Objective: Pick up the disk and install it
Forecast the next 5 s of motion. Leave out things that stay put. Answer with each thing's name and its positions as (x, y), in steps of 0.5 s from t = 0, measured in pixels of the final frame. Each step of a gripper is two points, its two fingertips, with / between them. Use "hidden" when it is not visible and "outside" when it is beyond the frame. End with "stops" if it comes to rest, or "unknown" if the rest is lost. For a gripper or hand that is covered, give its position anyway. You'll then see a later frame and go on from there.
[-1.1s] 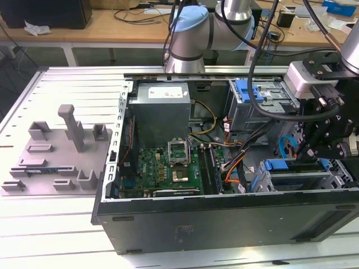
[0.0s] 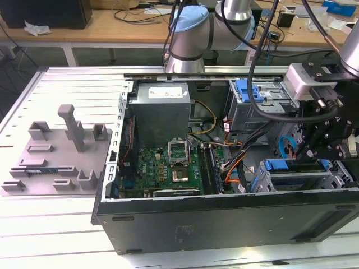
gripper: (302, 156)/(303, 159) (302, 156)/(303, 159) (301, 157)/(303, 160) (301, 157)/(302, 160) (300, 158)/(302, 161) (300, 158)/(302, 161) (300, 158)/(302, 161) (300, 158)/(302, 161) (300, 158)/(302, 161) (300, 152)/(305, 162) (303, 146)/(308, 156)

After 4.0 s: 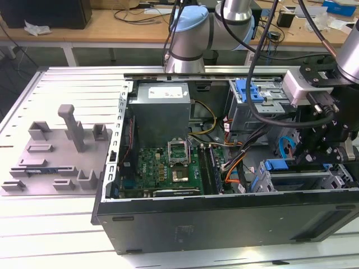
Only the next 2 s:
gripper: (300, 158)/(302, 161) (300, 152)/(305, 162) (303, 146)/(308, 156) (300, 142)/(303, 148) (294, 145)/(295, 145)

